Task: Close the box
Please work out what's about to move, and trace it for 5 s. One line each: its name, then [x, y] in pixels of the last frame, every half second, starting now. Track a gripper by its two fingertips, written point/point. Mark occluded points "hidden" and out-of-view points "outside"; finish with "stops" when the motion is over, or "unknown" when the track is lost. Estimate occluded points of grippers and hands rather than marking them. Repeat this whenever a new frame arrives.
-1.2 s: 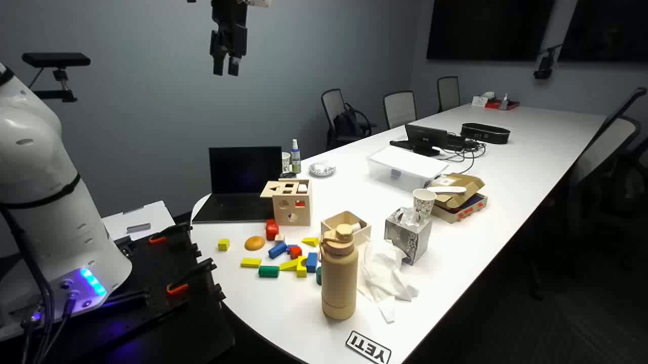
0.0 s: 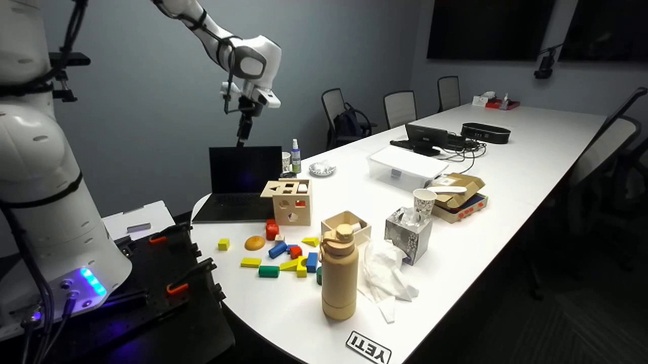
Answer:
wooden sliding lid with shape cutouts: [279, 189] [279, 189] [279, 189] [279, 189] [279, 189] [282, 189] [286, 189] [291, 188] stops
gripper: [241, 147]/[240, 137] [238, 182]/[245, 171] [234, 188]/[245, 179] [247, 188]/[259, 181] [251, 193]/[263, 187] [250, 195]/[263, 191] [249, 197]/[263, 195] [257, 196]/[271, 195] [261, 193]/[274, 191] [263, 168]/[272, 162] [259, 148]/[264, 140]

